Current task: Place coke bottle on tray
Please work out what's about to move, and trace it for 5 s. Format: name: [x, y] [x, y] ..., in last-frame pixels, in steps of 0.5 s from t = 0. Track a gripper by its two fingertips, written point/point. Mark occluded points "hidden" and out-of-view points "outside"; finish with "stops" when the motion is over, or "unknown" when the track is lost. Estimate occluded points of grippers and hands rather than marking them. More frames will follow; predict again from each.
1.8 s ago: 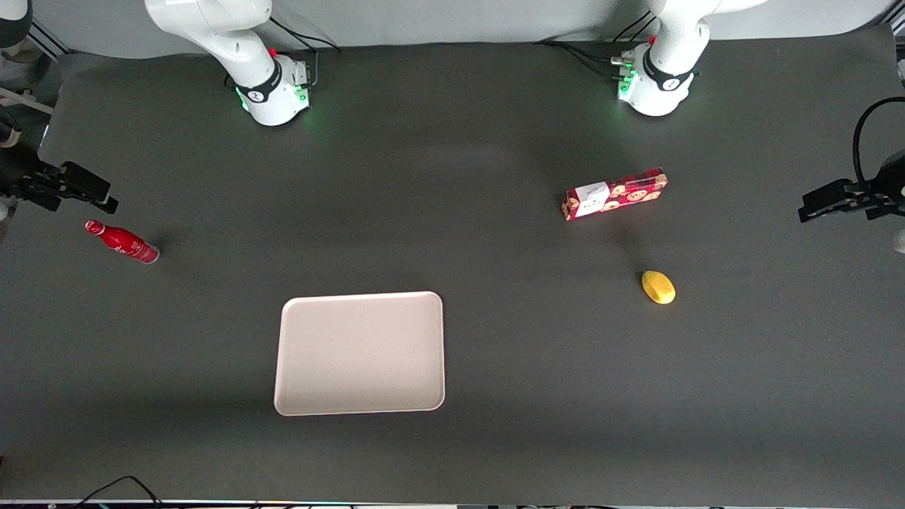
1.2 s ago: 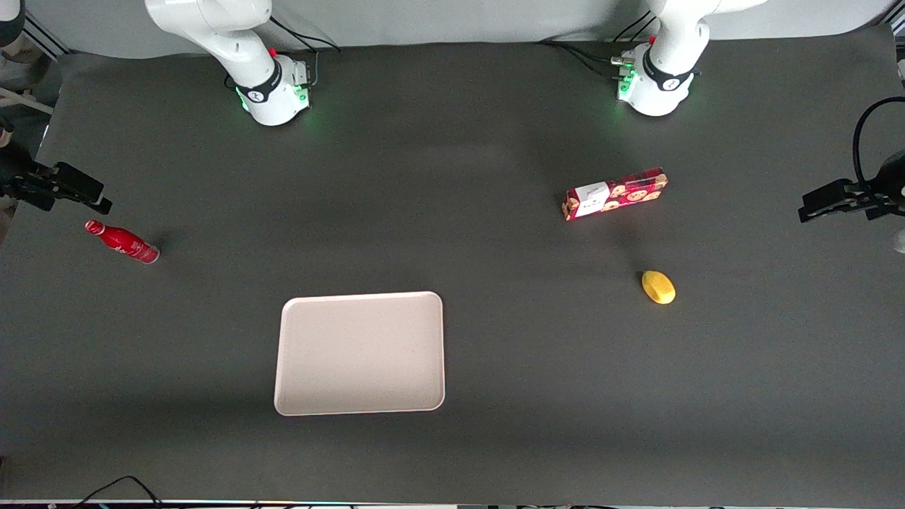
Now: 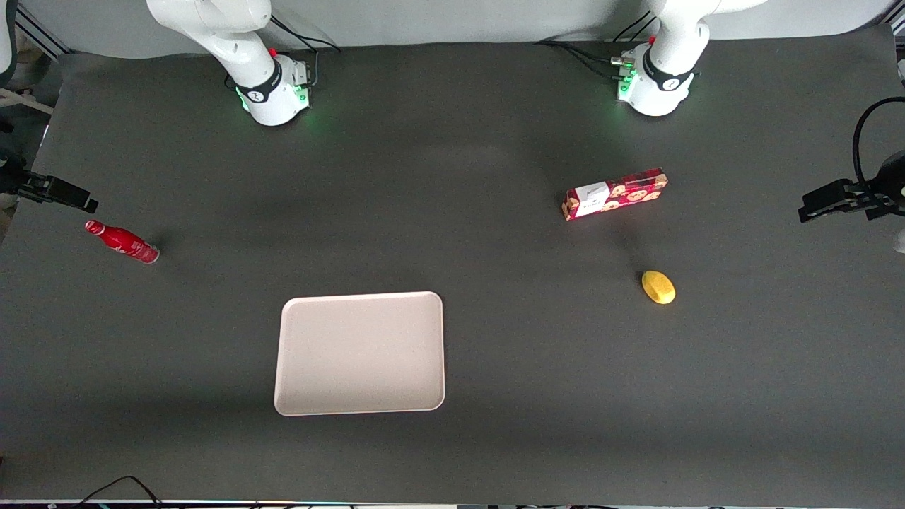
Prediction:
red coke bottle: [124, 243] [124, 243] [124, 243] [124, 243] [124, 243] [124, 243] [124, 243] [104, 233] [76, 220] [75, 213] [158, 241]
gripper: [48, 199]/[95, 208] [57, 199]/[99, 207] [57, 203]/[95, 211] [79, 218]/[112, 225] [81, 226]/[114, 232] [85, 230]/[116, 236] [97, 234]/[109, 236] [89, 229]/[101, 231] [13, 198]/[28, 198] [33, 206]/[49, 207] [122, 230]/[139, 231]

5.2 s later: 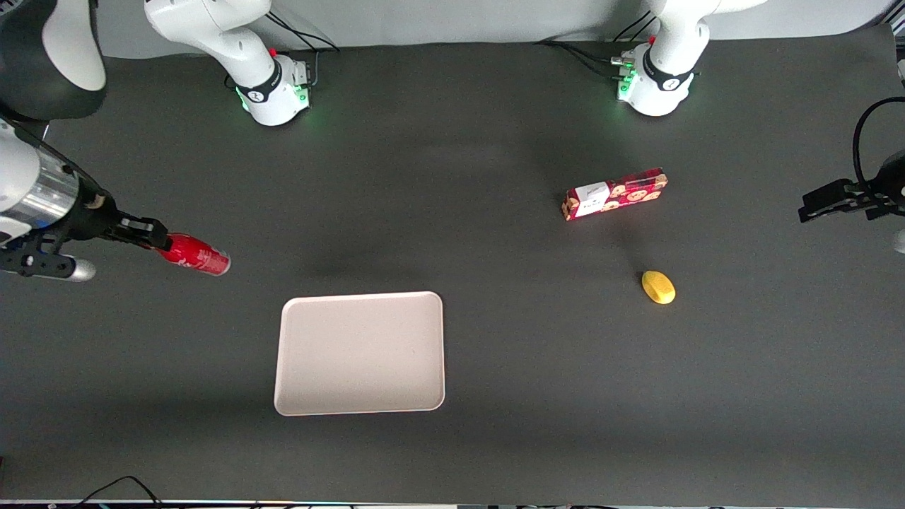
red coke bottle: [188, 252] [230, 296] [265, 331] [274, 338] [283, 345] stops
gripper: [155, 245]/[170, 246] [217, 305]/[232, 308] [247, 331]/[261, 333] [264, 344]/[278, 347] [263, 347]/[282, 350] [252, 345]/[291, 354] [242, 351]/[283, 358] [161, 279]/[209, 283] [137, 230]/[184, 237] [77, 230]/[121, 244] [60, 230]/[104, 244]

